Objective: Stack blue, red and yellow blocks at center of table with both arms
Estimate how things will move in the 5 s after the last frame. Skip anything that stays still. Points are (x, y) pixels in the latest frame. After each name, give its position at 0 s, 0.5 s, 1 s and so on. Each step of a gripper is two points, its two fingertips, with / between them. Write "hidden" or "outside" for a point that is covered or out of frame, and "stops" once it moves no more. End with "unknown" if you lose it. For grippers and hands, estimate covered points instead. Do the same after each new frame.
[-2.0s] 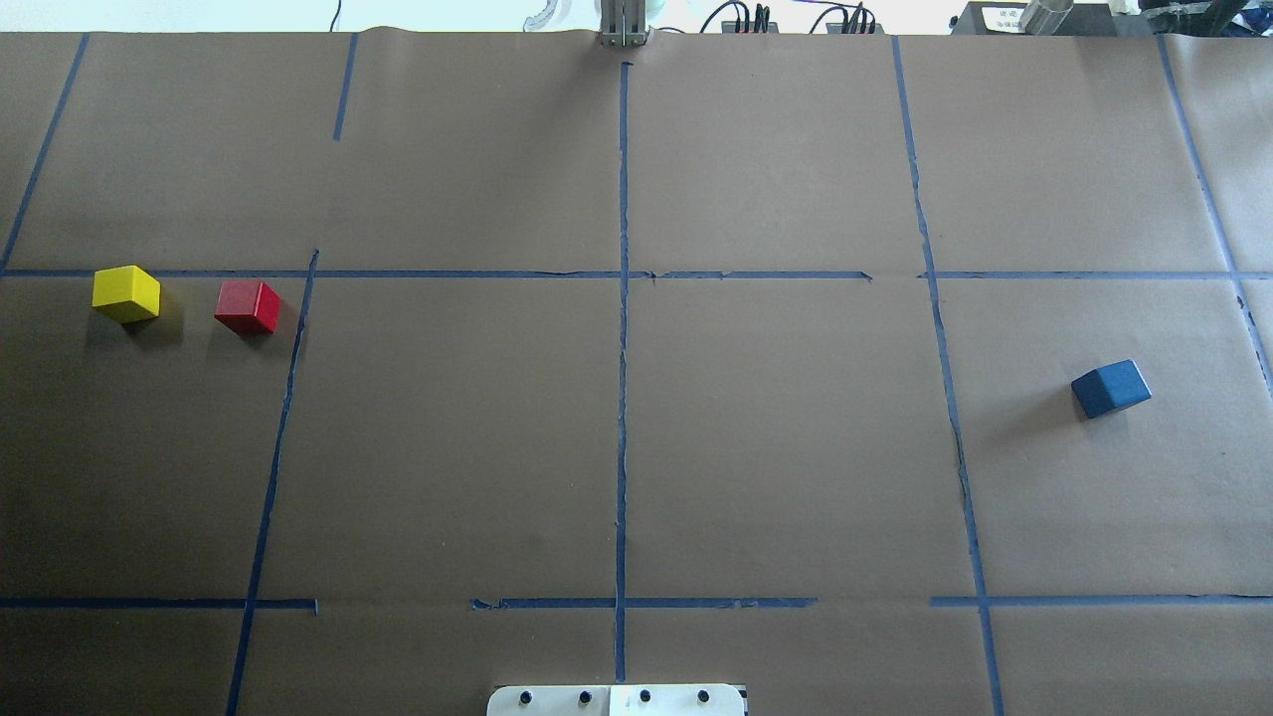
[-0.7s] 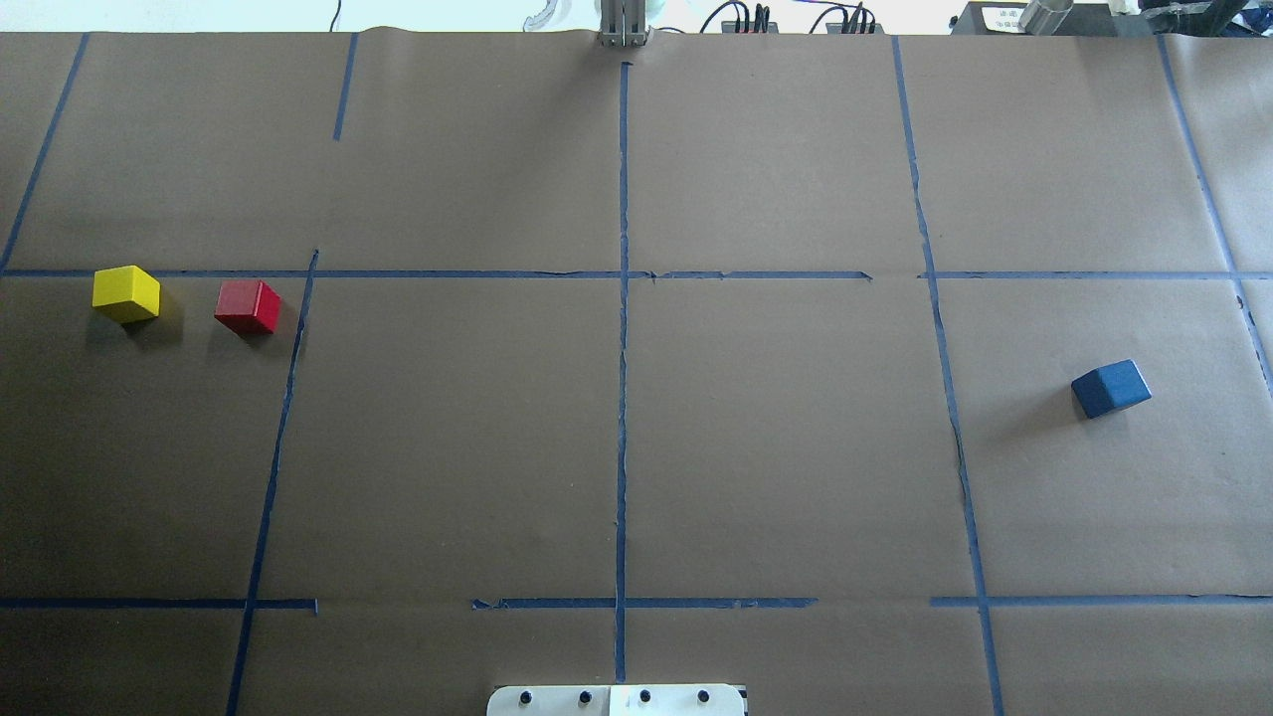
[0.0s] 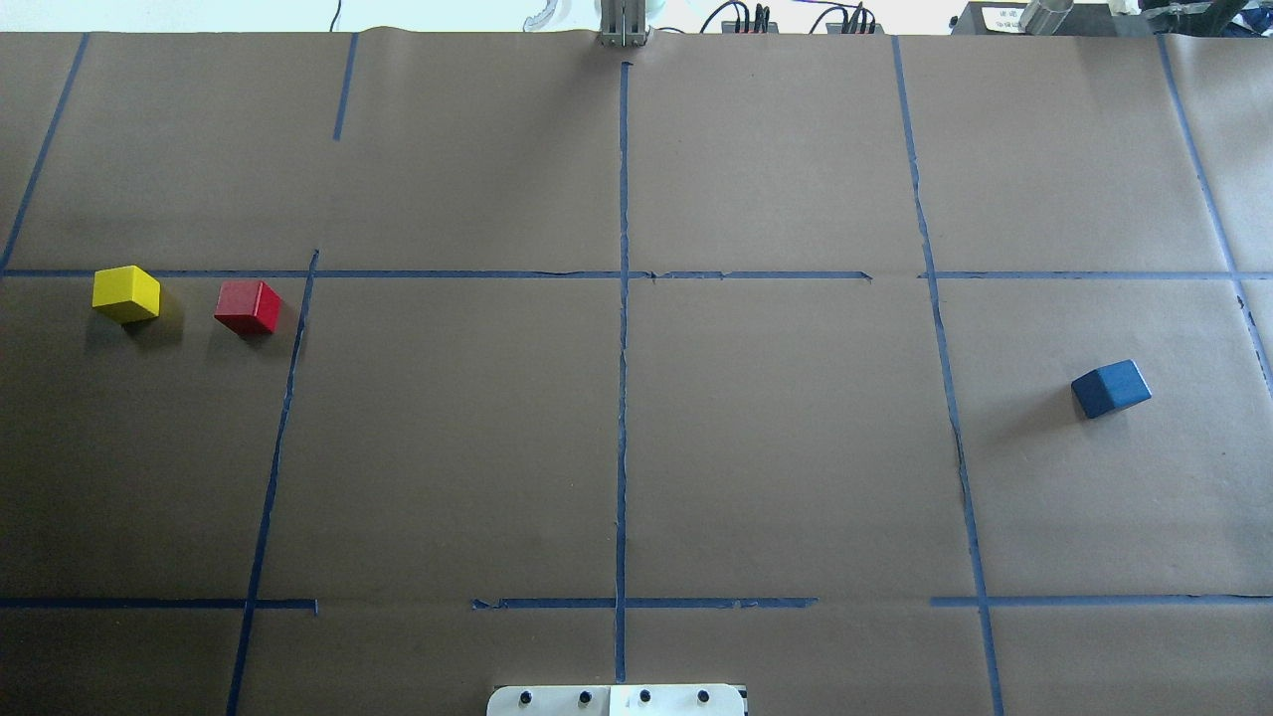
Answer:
blue block: (1110, 388) (1110, 388) (1110, 388) (1110, 388) (1110, 388) (948, 371) (786, 354) (723, 369) (660, 384) (619, 395) (619, 398)
robot's right gripper: outside (1147, 362)/(1208, 352) (1082, 382)/(1144, 370) (1084, 382)/(1144, 370) (1089, 387)/(1132, 378) (983, 357)/(1020, 353) (762, 347)/(804, 350) (626, 348)/(670, 351) (602, 378)/(644, 380) (604, 389)/(646, 392) (604, 390)/(650, 393)

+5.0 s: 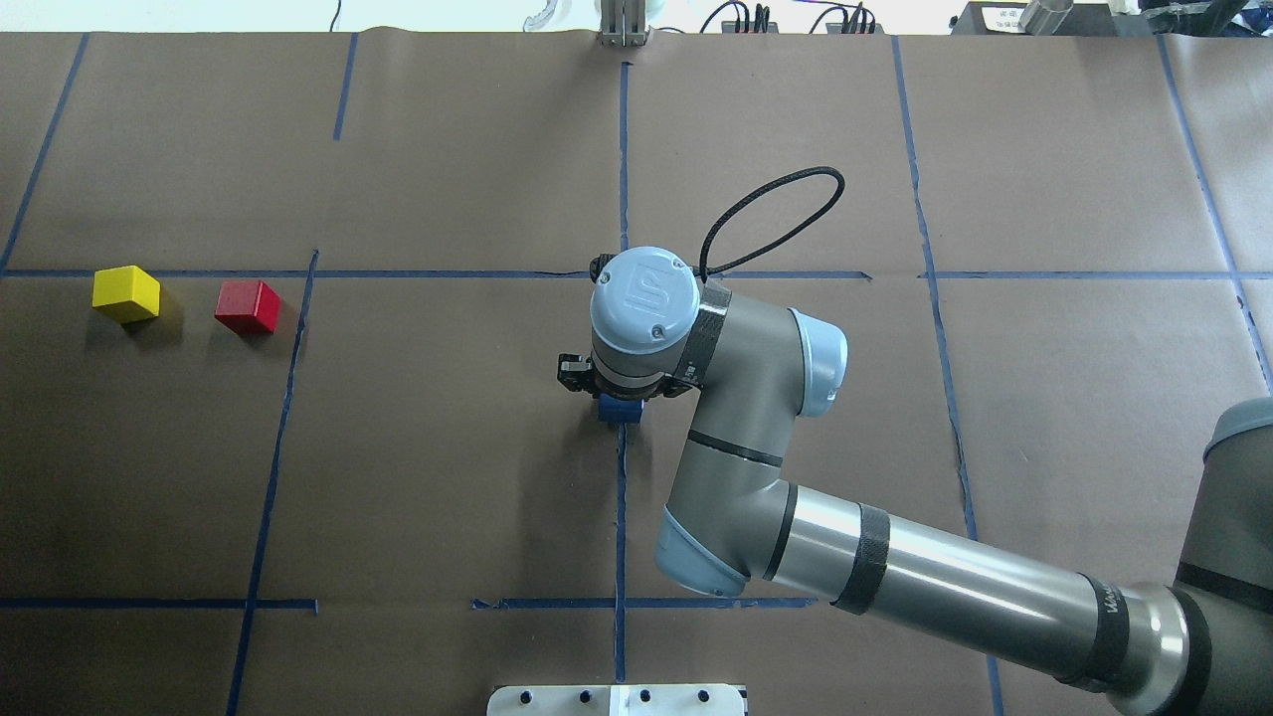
red block: (249, 306) (249, 306) (249, 306) (249, 306) (249, 306) (249, 306) (249, 306) (245, 300) (276, 278) (457, 335) (578, 377)
robot's left gripper: outside outside outside (82, 305)/(149, 315) (174, 303)/(242, 313) (208, 315)/(277, 317) (217, 321)/(282, 323) (236, 311)/(276, 312) (305, 283)/(346, 283) (471, 354)/(519, 353) (561, 390)/(609, 390)
robot's right gripper: (604, 390)/(650, 393) (593, 387)/(666, 391) (642, 337)/(723, 345) (820, 280)/(903, 285) (898, 289)/(980, 287) (902, 290)/(984, 289) (900, 289)/(982, 288) (898, 288)/(980, 287) (903, 288)/(986, 287) (927, 292)/(1009, 289) (956, 294)/(1038, 288)

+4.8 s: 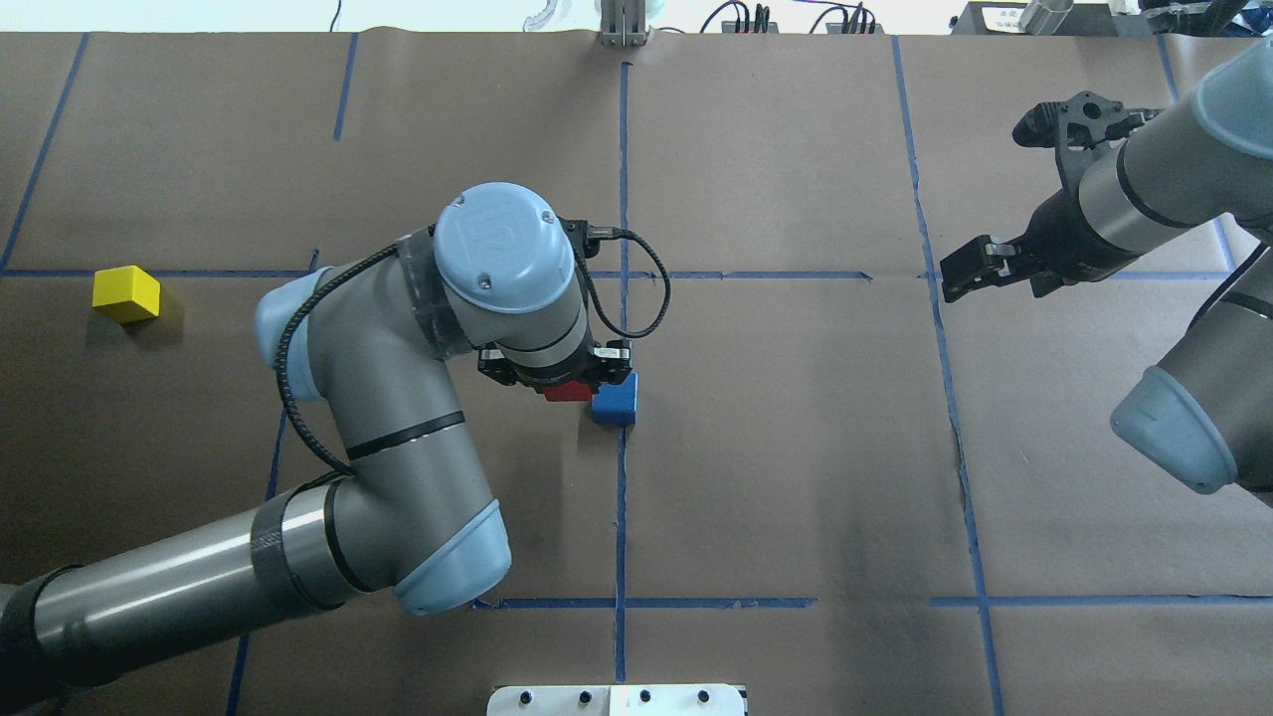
red block: (569, 376) (597, 378) (605, 378) (608, 380) (611, 383) stops
robot's left gripper: (545, 386)/(593, 386) (576, 389)/(623, 390) (586, 391)/(632, 392) (591, 392)/(636, 394) (594, 392)/(640, 394) (595, 392)/(641, 394) (594, 399)/(640, 401) (591, 403)/(646, 406) (585, 398)/(663, 401) (559, 323)/(642, 323) (419, 267)/(501, 275)

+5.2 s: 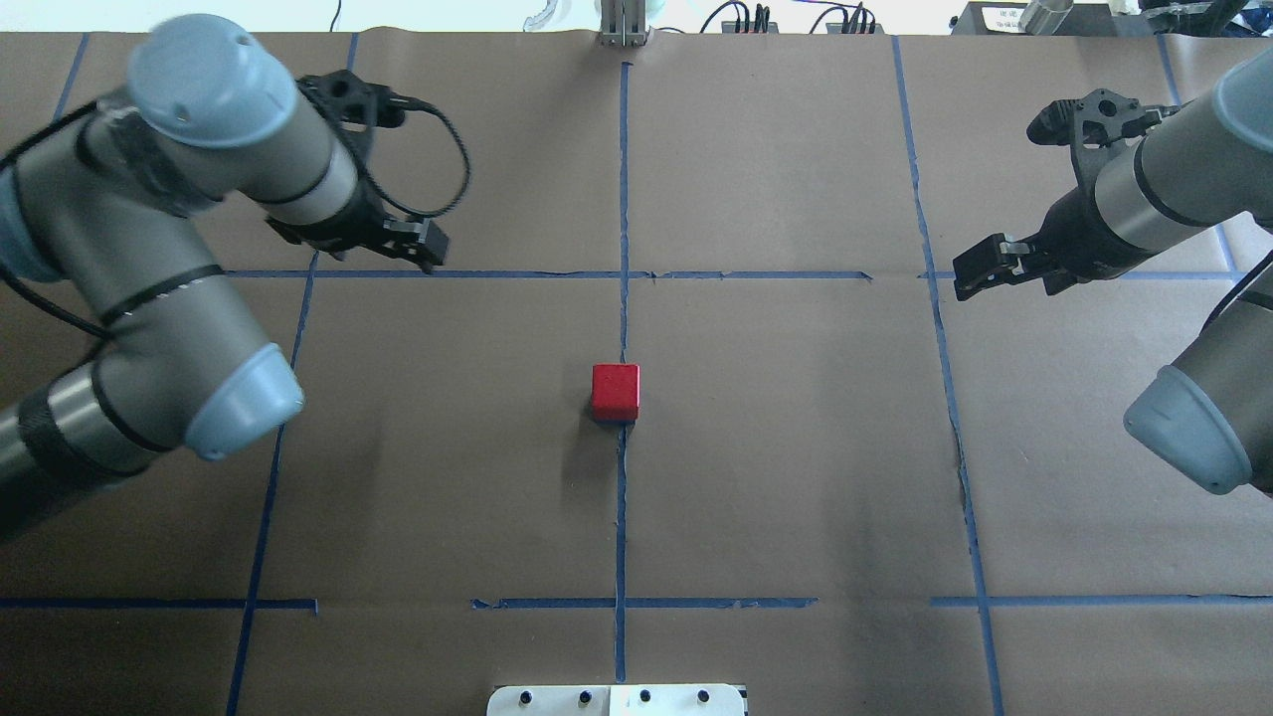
yellow block: (125, 294) (125, 294) (125, 294) (125, 294) (125, 294) (125, 294) (125, 294) (229, 237) (404, 229) (587, 326) (609, 343)
robot's left gripper: (351, 255)/(432, 267) (145, 273)/(225, 277) (70, 286)/(151, 278) (70, 296)/(147, 285) (73, 301)/(148, 290) (80, 301)/(151, 290) (93, 297)/(154, 288) (213, 239)/(255, 229) (441, 247)/(490, 241) (567, 328)/(618, 325) (584, 339)/(633, 337)
robot's right gripper: (961, 292)/(1044, 286) (964, 290)/(1046, 284) (985, 287)/(1069, 283) stops

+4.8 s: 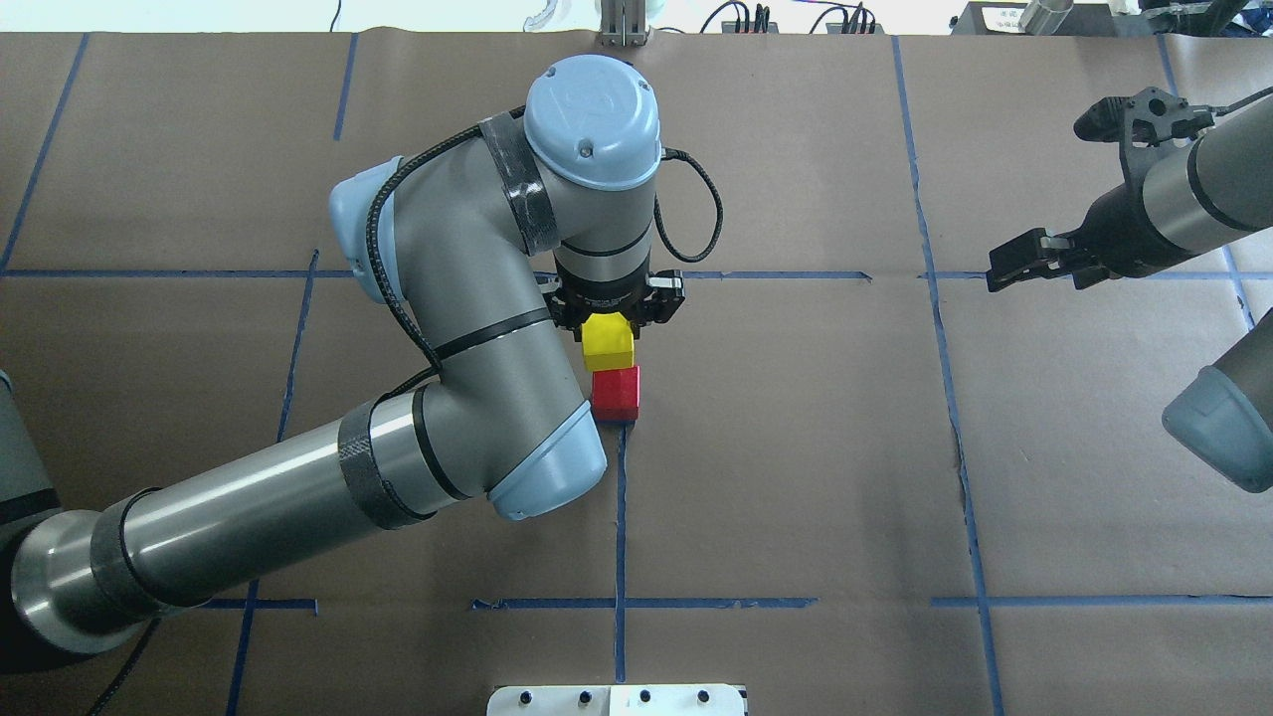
yellow block: (609, 340) (611, 350) (613, 361) stops
robot's left gripper: (582, 336)/(632, 334) (586, 344)/(635, 343) (590, 357)/(639, 356) (592, 363)/(641, 362) (577, 363)/(653, 360) (578, 358)/(663, 352) (474, 333)/(564, 329) (215, 311)/(300, 332) outside/(33, 294) outside outside
robot's right gripper: (993, 282)/(1073, 279) (993, 283)/(1073, 280) (993, 283)/(1073, 280) (993, 283)/(1073, 280) (993, 283)/(1074, 280) (994, 283)/(1075, 280) (1030, 257)/(1111, 259) (1188, 248)/(1269, 242) outside outside outside

